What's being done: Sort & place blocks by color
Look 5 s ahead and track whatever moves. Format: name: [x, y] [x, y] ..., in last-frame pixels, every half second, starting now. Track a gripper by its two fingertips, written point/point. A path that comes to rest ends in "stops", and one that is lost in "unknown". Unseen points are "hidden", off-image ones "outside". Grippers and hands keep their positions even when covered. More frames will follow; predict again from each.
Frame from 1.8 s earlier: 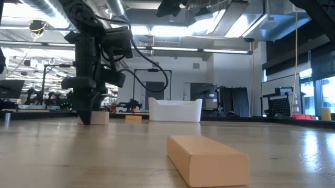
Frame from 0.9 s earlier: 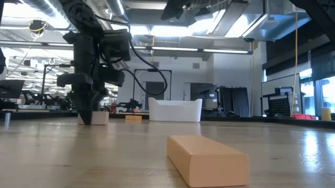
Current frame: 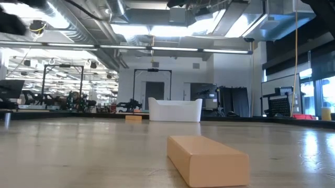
robot's left gripper: outside outside outside outside outside outside [83, 39]/[89, 23] [112, 58]/[116, 48] [131, 65]/[132, 60] [135, 91]/[134, 89] [139, 111]/[135, 112]
robot's right gripper: outside/[169, 5] outside/[167, 4] outside outside outside outside/[197, 2] outside/[204, 2] outside outside [206, 1]/[209, 5] [207, 10]/[210, 11]

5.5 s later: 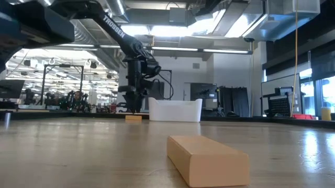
orange block: [133, 118] [132, 118] [133, 114] [136, 103] [156, 79] [175, 78] hidden hidden hidden hidden hidden
robot's left gripper: [139, 112]/[135, 113] [138, 117]/[132, 117] [134, 122]/[129, 122] [138, 105]/[136, 105] [157, 73]/[156, 73] [177, 92]/[175, 93] [174, 107]/[173, 108] [177, 105]/[175, 106] [153, 68]/[150, 59] [143, 13]/[137, 0] outside
robot's right gripper: [207, 10]/[210, 11] [207, 10]/[209, 11] [207, 10]/[209, 11] [207, 10]/[209, 11] [207, 10]/[209, 11] [206, 9]/[208, 11] [206, 9]/[208, 11] [206, 9]/[208, 11] outside outside outside/[228, 12]

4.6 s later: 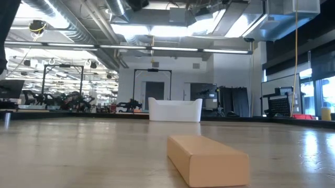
orange block: [206, 160] [206, 160] [206, 160] [206, 160] [206, 160] [202, 161] [181, 147] [159, 133] [148, 129] stops
robot's left gripper: [140, 6]/outside outside outside outside outside outside outside outside outside outside outside
robot's right gripper: outside/[225, 3] outside/[228, 13] [211, 3]/[227, 25] outside/[207, 16] [207, 78]/[227, 101] [192, 137]/[215, 154] [176, 143]/[194, 153] [160, 134]/[171, 141] [144, 122]/[154, 131] [149, 87]/[159, 93] [144, 80]/[156, 88]

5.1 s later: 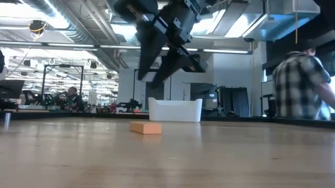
robot's right gripper: [142, 79]/[153, 87] [129, 73]/[140, 82] [139, 103]/[150, 109] [139, 110]/[150, 116] [130, 100]/[142, 109] [128, 103]/[140, 110] [122, 102]/[143, 112] [132, 122]/[157, 129] [127, 128]/[153, 133] [128, 129]/[154, 134] [139, 132]/[154, 134]

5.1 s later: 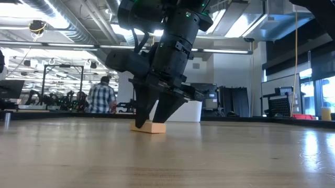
orange block: [148, 127] [151, 127] [171, 97] [178, 73] [180, 81] [187, 106] hidden hidden hidden hidden hidden
robot's left gripper: outside outside outside outside outside outside outside outside outside [123, 6]/outside [124, 5]/[124, 5]
robot's right gripper: [140, 132]/[153, 134] [143, 127]/[154, 128] [167, 99]/[174, 99] [176, 74]/[180, 74] [176, 81]/[180, 82] [183, 105]/[186, 106] [183, 116]/[186, 116] [186, 102]/[190, 103] [186, 70]/[186, 70] [187, 36]/[187, 36] outside

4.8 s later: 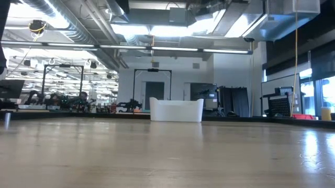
robot's left gripper: [128, 14]/[128, 13] outside outside outside outside outside [85, 9]/[85, 9] [88, 28]/[88, 28] [90, 40]/[90, 40] stops
robot's right gripper: [200, 5]/[200, 5] outside outside outside outside outside [267, 23]/[267, 23] [269, 36]/[269, 36] [264, 45]/[263, 46] stops

